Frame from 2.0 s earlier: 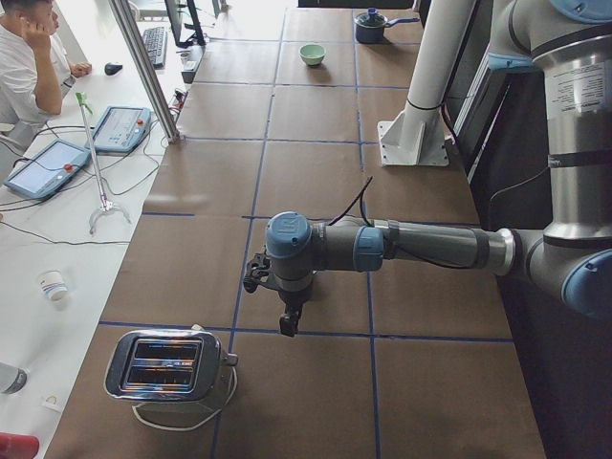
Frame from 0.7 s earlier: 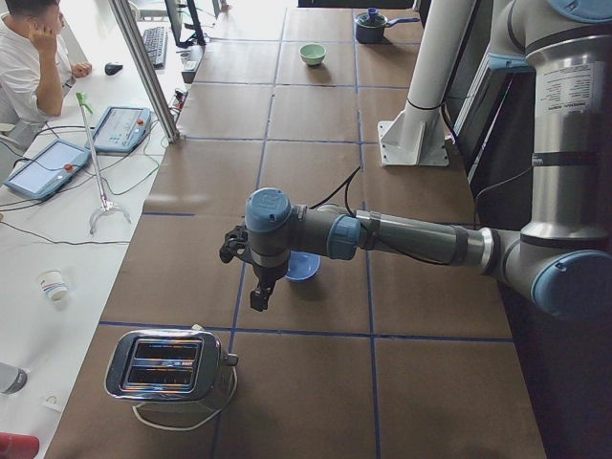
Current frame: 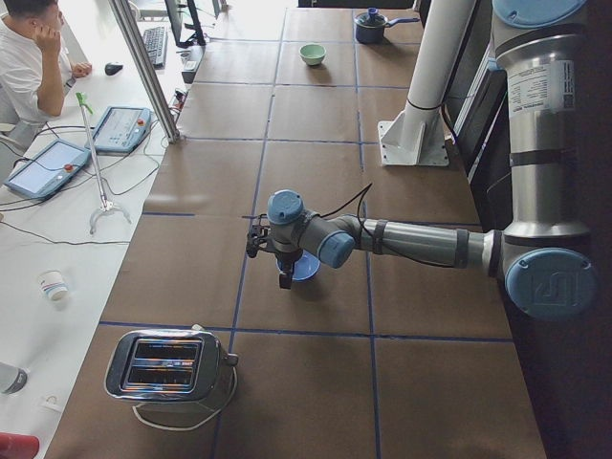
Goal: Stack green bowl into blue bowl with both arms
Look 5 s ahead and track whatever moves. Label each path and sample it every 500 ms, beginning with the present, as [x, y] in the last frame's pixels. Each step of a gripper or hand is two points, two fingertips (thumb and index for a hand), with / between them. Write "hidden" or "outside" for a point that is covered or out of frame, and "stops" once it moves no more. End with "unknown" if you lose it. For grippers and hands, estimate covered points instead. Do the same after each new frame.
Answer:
blue bowl: [300, 265] [298, 265] [296, 264] [281, 224] [289, 175] [297, 136] stops
hand on the left: [35, 29]/[46, 28] [57, 45]/[68, 44] [83, 65]/[93, 63] [96, 66]/[105, 72] [101, 68]/[109, 74] stops
hand on the right: [75, 74]/[83, 74] [74, 74]/[82, 74] [73, 71]/[81, 71] [64, 12]/[62, 6] [67, 6]/[64, 0] stops
robot's left gripper: [288, 286]/[293, 259] [294, 295]/[297, 269] [296, 286]/[297, 276] [284, 243]/[284, 242] [284, 172]/[284, 171] [300, 145]/[300, 144] [302, 145]/[302, 144] [301, 144]/[301, 133] [275, 179]/[282, 161] [250, 274]/[265, 248] [267, 317]/[281, 285]
robot's right gripper: [319, 16]/[315, 9] [319, 16]/[315, 10] [319, 16]/[315, 10] [319, 16]/[315, 10] [319, 16]/[315, 10] [319, 16]/[315, 10] [319, 16]/[315, 10] [318, 16]/[314, 10] [312, 20]/[310, 13] [310, 21]/[308, 14] [315, 30]/[314, 23]

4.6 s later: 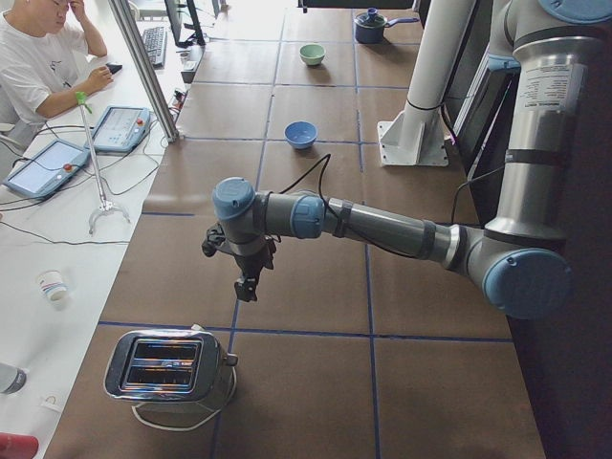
green bowl: [313, 54] [313, 54] [313, 54] [312, 55] [309, 58] [301, 85] [298, 108] [302, 122] [299, 126] stops
hand on the right: [71, 7]/[67, 0] [71, 7]/[67, 0] [71, 7]/[67, 0] [72, 7]/[68, 0] [72, 6]/[71, 0] [77, 6]/[77, 1] [81, 7]/[82, 2] [81, 9]/[83, 3] [82, 11]/[83, 6] [86, 17]/[90, 13] [89, 22]/[97, 20]
robot's left gripper: [255, 297]/[270, 269] [268, 317]/[281, 285] stops
robot's right gripper: [311, 22]/[308, 15] [315, 36]/[315, 30] [319, 58]/[319, 51] [320, 61]/[320, 60] [314, 61]/[314, 61] [301, 83]/[301, 83] [311, 113]/[312, 112] [313, 123]/[313, 122] [311, 125]/[312, 125] [309, 128]/[314, 123] [296, 113]/[304, 103]

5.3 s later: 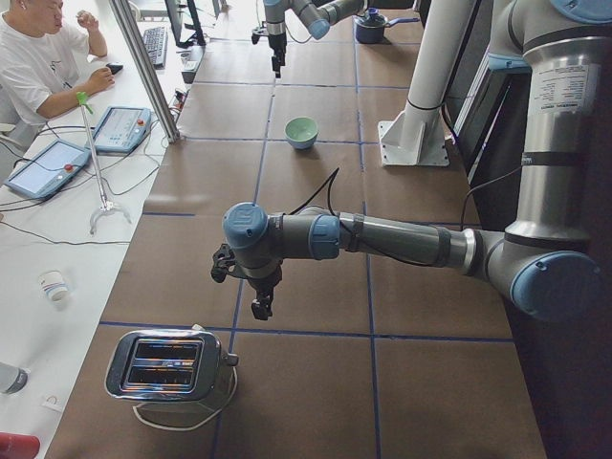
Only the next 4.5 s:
hand on the right: [78, 21]/[77, 16] [65, 14]/[60, 8] outside outside outside outside outside outside outside [67, 12]/[61, 6]
robot's left gripper: [269, 314]/[278, 281] [269, 323]/[279, 290] [279, 330]/[288, 297] [284, 329]/[293, 296] [286, 329]/[295, 297] stops
robot's right gripper: [284, 83]/[288, 72] [285, 36]/[283, 26] [307, 17]/[303, 9] [316, 19]/[312, 11] stops

